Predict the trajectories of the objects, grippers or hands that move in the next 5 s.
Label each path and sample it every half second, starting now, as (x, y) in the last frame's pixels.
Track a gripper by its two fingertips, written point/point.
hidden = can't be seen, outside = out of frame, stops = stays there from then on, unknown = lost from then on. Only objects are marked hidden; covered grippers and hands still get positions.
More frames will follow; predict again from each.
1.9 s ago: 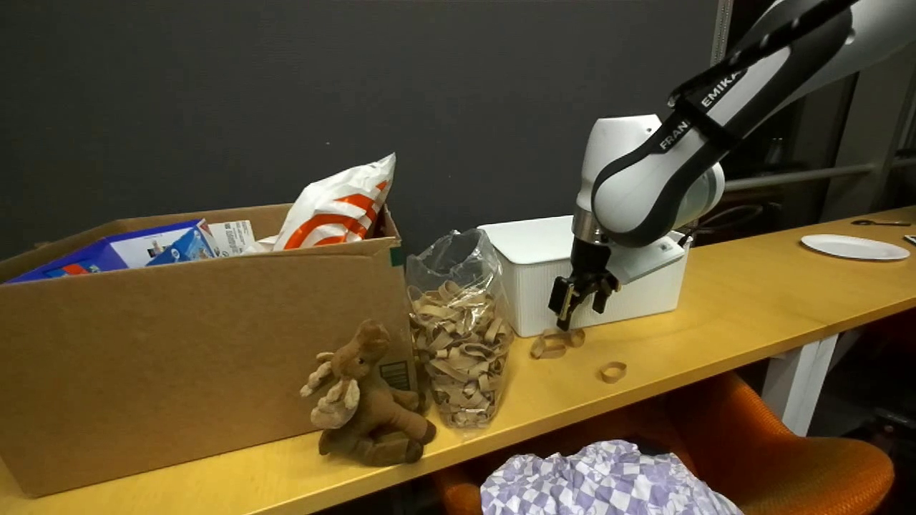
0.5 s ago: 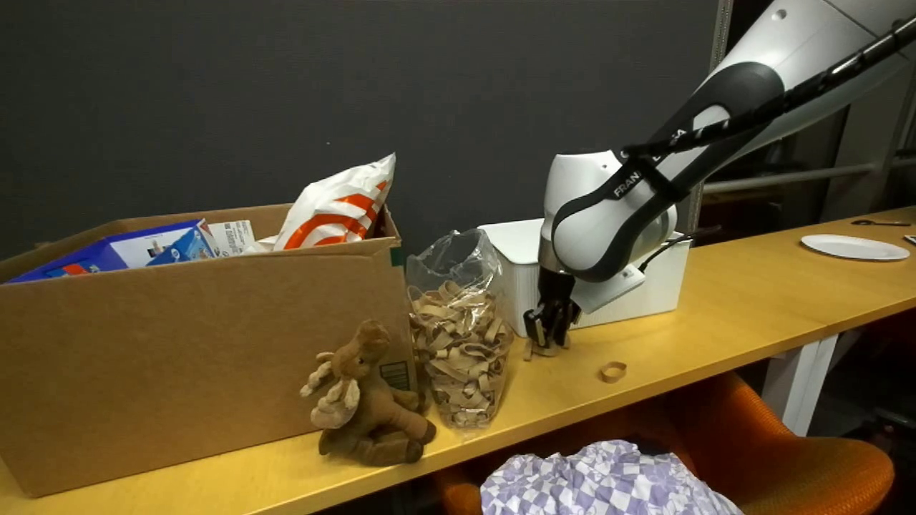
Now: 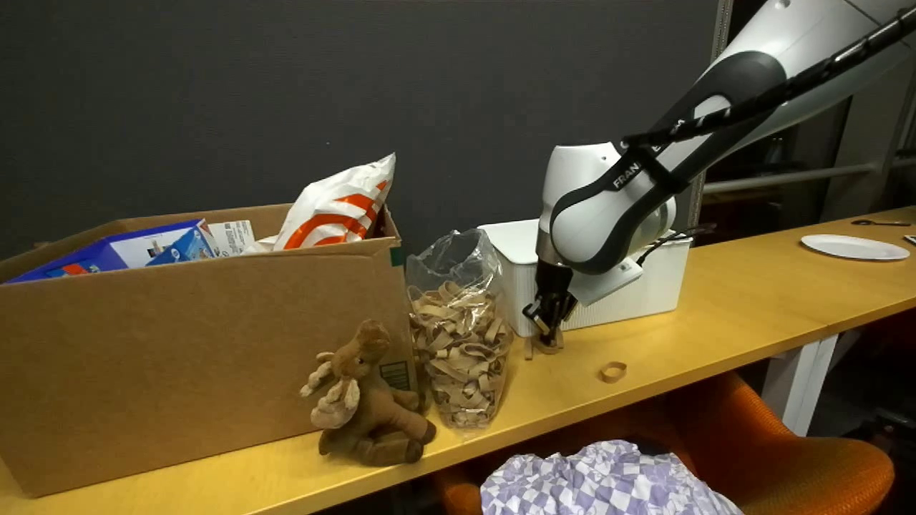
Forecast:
tan rubber band: (547, 343) (536, 322) (532, 328) (528, 336) (524, 345) (523, 330) (527, 285) (505, 244) (466, 214) (437, 233) (433, 278)
tan rubber band: (528, 349) (528, 349) (531, 350) (534, 351) (537, 352) (539, 339) (545, 295) (527, 256) (491, 228) (462, 247) (456, 280)
gripper: (547, 340)/(546, 341) (538, 317)/(537, 318) (538, 338)/(535, 340) (543, 345)/(523, 360) (534, 353)/(528, 358) (532, 345)/(531, 346) (543, 310)/(541, 311) (532, 204)/(530, 205) (486, 213)/(484, 215) (455, 245)/(453, 247) (452, 239)/(435, 254)

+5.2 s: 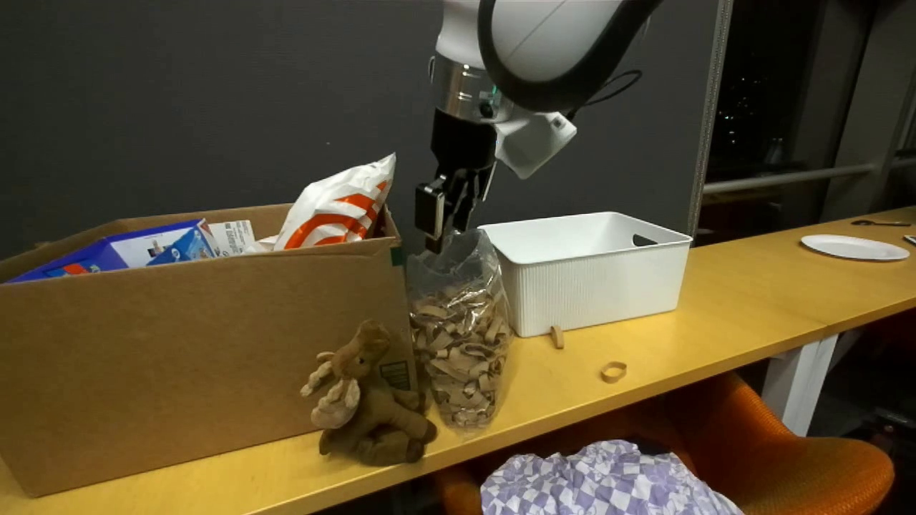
tan rubber band: (613, 372) (613, 372) (613, 372) (613, 372) (613, 372) (613, 372) (604, 355) (592, 331) (581, 323) (571, 331) (561, 339)
gripper: (460, 226)/(436, 246) (560, 206)/(526, 229) (667, 264)/(632, 284) (652, 314)/(611, 327) (643, 347)/(601, 359) (629, 363)/(601, 372) (613, 368)/(609, 369) (590, 330)/(589, 330) (576, 321)/(575, 322) (565, 332)/(561, 334) (567, 335)/(544, 348)

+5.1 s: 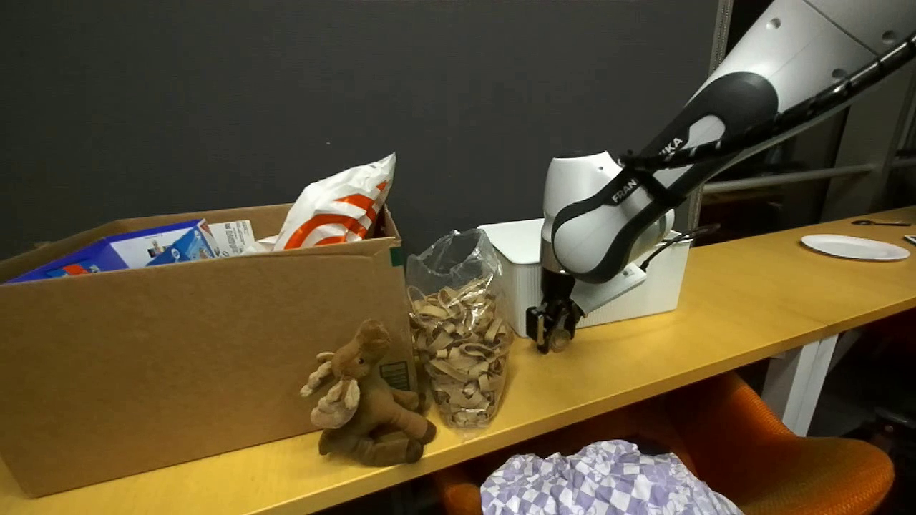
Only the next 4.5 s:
tan rubber band: (557, 336) (554, 336) (550, 318) (533, 233) (498, 209) (473, 219) (461, 256) (454, 278) (449, 293) (449, 293)
tan rubber band: (560, 340) (555, 341) (556, 324) (539, 236) (504, 213) (478, 223) (468, 260) (468, 281) (468, 296) (468, 296)
gripper: (567, 336)/(544, 350) (556, 339)/(548, 344) (554, 333)/(553, 333) (529, 231)/(528, 232) (474, 170)/(472, 171) (474, 225)/(473, 226) (455, 262)/(454, 263) (440, 261)/(431, 272) (469, 214)/(441, 242) (557, 156)/(521, 186)

